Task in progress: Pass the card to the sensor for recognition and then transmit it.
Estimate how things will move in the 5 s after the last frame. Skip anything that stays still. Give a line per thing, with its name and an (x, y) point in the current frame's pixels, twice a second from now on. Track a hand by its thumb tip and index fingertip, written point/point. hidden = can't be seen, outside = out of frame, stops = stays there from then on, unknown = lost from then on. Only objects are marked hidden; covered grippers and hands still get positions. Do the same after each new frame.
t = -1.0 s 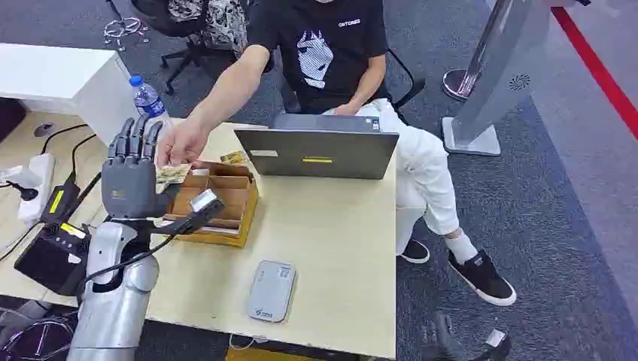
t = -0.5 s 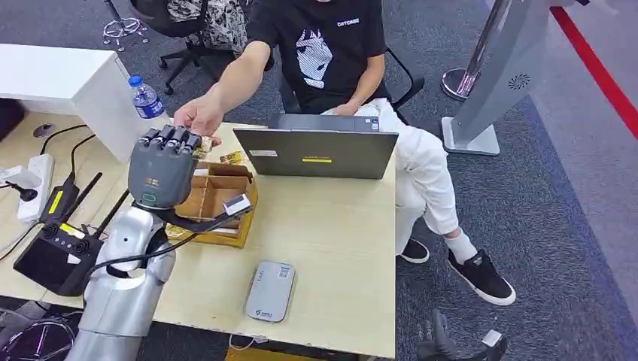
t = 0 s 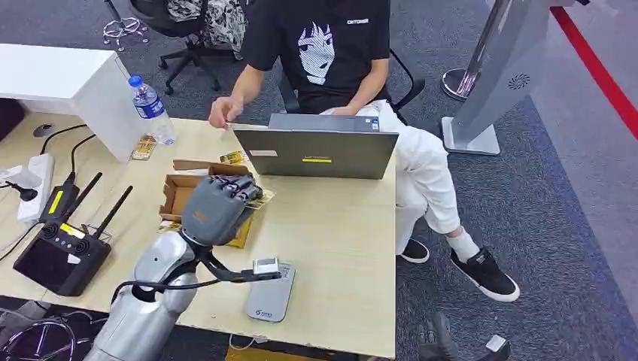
yellow patterned card: (259, 198) (272, 236) (271, 253) (264, 263) (260, 269) (256, 251) (252, 187) (239, 167) (226, 147) (218, 133) (225, 146)
left robot hand: (253, 204)/(259, 192) (271, 240)/(276, 229) (271, 257)/(277, 246) (266, 267)/(271, 256) (262, 272)/(267, 261) (257, 253)/(262, 242) (259, 195)/(258, 180) (241, 190)/(232, 159) (223, 185)/(207, 138) (210, 188)/(190, 129) (211, 224)/(206, 170)
human hand on the left: (230, 120)/(223, 128) (224, 136)/(219, 143) (224, 137)/(220, 143) (224, 137)/(220, 143) (224, 137)/(220, 143) (224, 137)/(220, 143) (223, 136)/(219, 143) (217, 135)/(214, 143) (210, 133)/(209, 143) (208, 134)/(205, 146) (219, 148)/(210, 155)

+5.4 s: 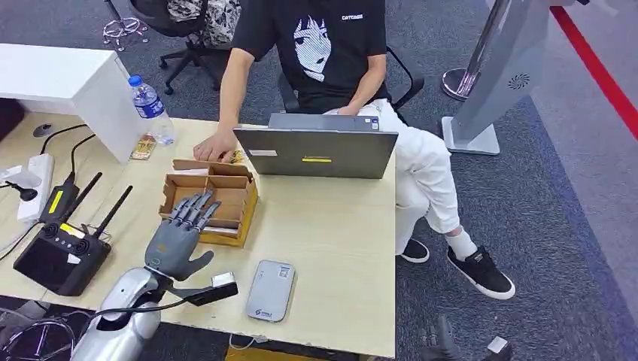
yellow patterned card: hidden hidden (174, 229) (174, 229) (174, 229) (176, 228) (174, 190) (162, 109) (164, 83) (208, 130) (223, 146)
left robot hand: (211, 253)/(219, 203) (201, 255)/(206, 206) (188, 250)/(192, 199) (184, 249)/(187, 198) (179, 242)/(184, 196) (177, 234)/(181, 203) (173, 193)/(174, 182) (160, 113)/(154, 102) (148, 108)/(121, 68) (30, 185)/(23, 163) outside
right robot hand: (424, 351)/(443, 316) (425, 353)/(444, 317) (427, 355)/(446, 320) (428, 356)/(448, 321) (429, 357)/(449, 323) (430, 358)/(449, 324) (428, 355)/(447, 322) (423, 350)/(441, 317) (420, 347)/(437, 315) (448, 357)/(466, 335) outside
human hand on the left: (227, 160)/(213, 163) (231, 160)/(216, 164) (231, 160)/(218, 164) (227, 159)/(216, 164) (228, 159)/(216, 164) (228, 160)/(216, 164) (214, 146)/(201, 148) (176, 112)/(168, 105) (171, 87)/(163, 93) (197, 130)/(198, 137) (210, 146)/(209, 152)

